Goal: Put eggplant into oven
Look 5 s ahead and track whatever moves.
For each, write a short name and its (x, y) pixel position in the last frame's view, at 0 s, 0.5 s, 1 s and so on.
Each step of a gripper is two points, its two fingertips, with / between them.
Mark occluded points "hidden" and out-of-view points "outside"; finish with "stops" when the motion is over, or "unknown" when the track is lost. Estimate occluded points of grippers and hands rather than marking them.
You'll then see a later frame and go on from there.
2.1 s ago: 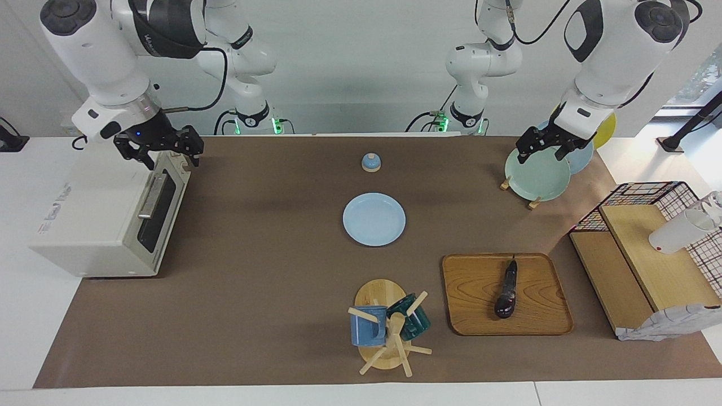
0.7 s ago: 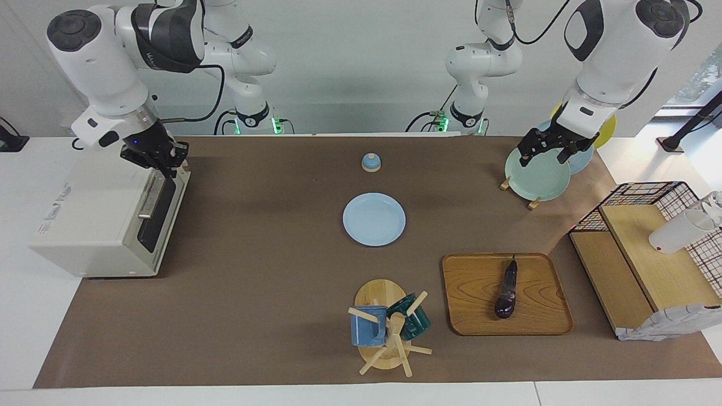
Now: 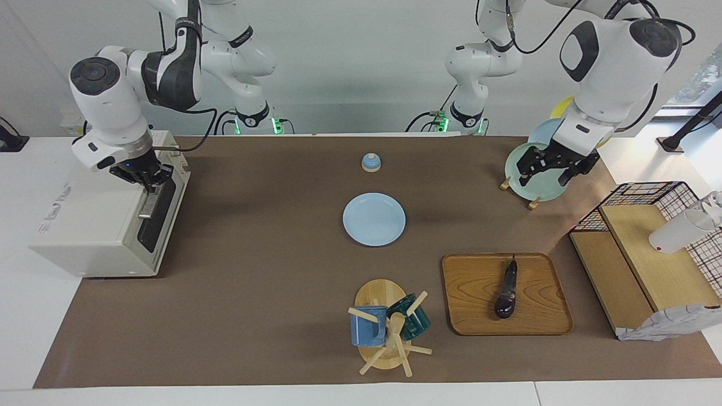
dark purple eggplant: (508, 290) (508, 290) (508, 290) (508, 290) (508, 290) (508, 290) (508, 290) (504, 278) (487, 236) (417, 210) (384, 209)
oven door with glass window: (158, 215) (159, 215) (171, 218) (194, 226) stops
robot's left gripper: (524, 187)/(560, 187) (514, 243)/(548, 247) (500, 272)/(533, 280) (498, 279)/(532, 288) (497, 280)/(530, 289) (496, 280)/(529, 290) (502, 284)/(516, 288) (507, 277)/(518, 280) (481, 226)/(493, 227) (402, 203)/(413, 202) (375, 205)/(385, 203)
robot's right gripper: (151, 190)/(151, 190) (158, 194)/(158, 194) (204, 208)/(204, 208) (226, 224)/(226, 224) (230, 231)/(230, 231) (248, 229)/(249, 229) (242, 229)/(255, 230) (231, 225)/(262, 225) (214, 200)/(248, 200) stops

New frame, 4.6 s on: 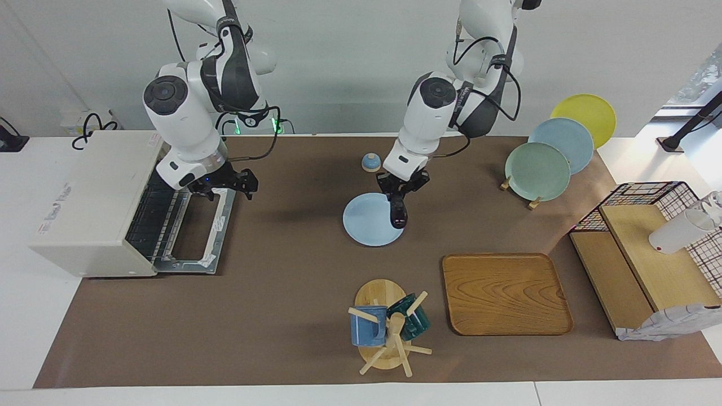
dark purple eggplant: (397, 205) (379, 210) (376, 218) (375, 218) (375, 219) (373, 219) (374, 219) (375, 219) (375, 219) (327, 220) (275, 221)
light blue plate: (373, 219) (373, 219) (373, 219) (373, 219) (373, 219) (373, 219) (373, 219) (373, 219) (373, 219) (332, 220) (287, 221)
robot's left gripper: (389, 200)/(400, 199) (372, 208)/(381, 207) (367, 213)/(383, 211) (403, 212)/(433, 208) (498, 199)/(532, 198) (504, 170)/(540, 170) (507, 155)/(543, 155) (508, 160)/(545, 160) (508, 161)/(545, 161) stops
robot's right gripper: (213, 198)/(248, 198) (214, 199)/(249, 198) (215, 199)/(250, 198) (232, 200)/(267, 197) (321, 198)/(354, 194) (391, 214)/(421, 210) (390, 219)/(413, 215) (392, 215)/(406, 213) (392, 215)/(403, 213) (383, 212)/(384, 212) (317, 215)/(318, 215)

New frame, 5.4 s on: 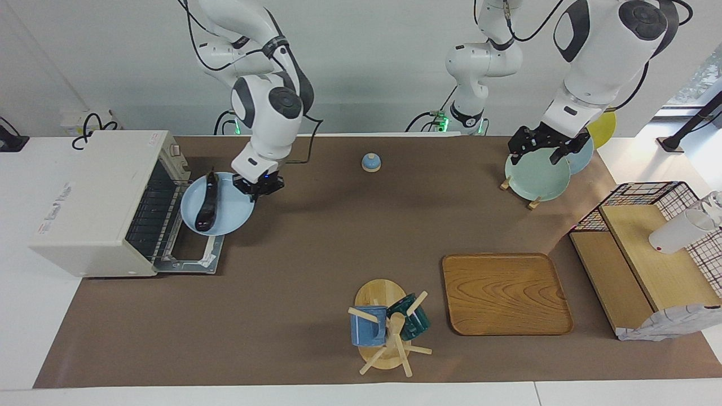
dark purple eggplant: (208, 204) (161, 212) (144, 214) (145, 214) (146, 214) (146, 214) (146, 214) (146, 214) (146, 214) hidden hidden
light blue plate: (217, 204) (173, 210) (159, 212) (160, 213) (161, 213) (161, 213) (161, 213) (161, 213) (161, 213) (150, 211) (136, 210)
oven door with glass window: (196, 229) (196, 229) (196, 229) (196, 229) (196, 229) (196, 229) (196, 229) (196, 229) (196, 229) (187, 223) (171, 217)
robot's right gripper: (252, 201)/(253, 201) (193, 202)/(194, 202) (191, 206)/(192, 206) (183, 206)/(201, 203) (241, 216)/(242, 216) (240, 222)/(240, 222) (238, 223)/(239, 223) (233, 223)/(233, 223) (230, 224)/(231, 224) (217, 220)/(218, 220) (176, 207)/(176, 207)

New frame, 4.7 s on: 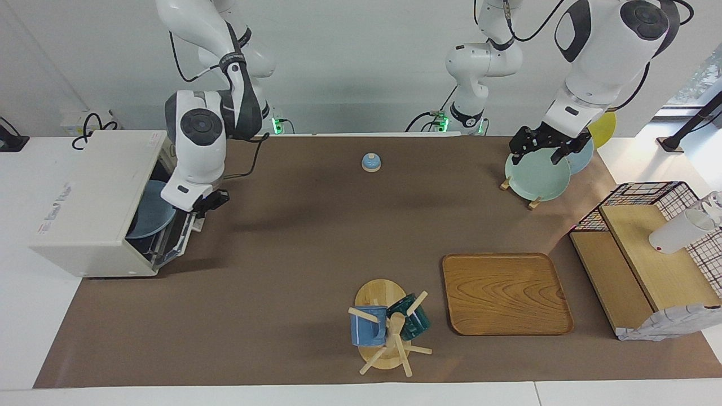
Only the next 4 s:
oven door with glass window: (182, 220) (164, 215) (160, 215) stops
robot's right gripper: (200, 216)/(200, 216) (163, 203)/(164, 203) (158, 180)/(161, 180) (151, 163)/(178, 160) (160, 159)/(200, 155) stops

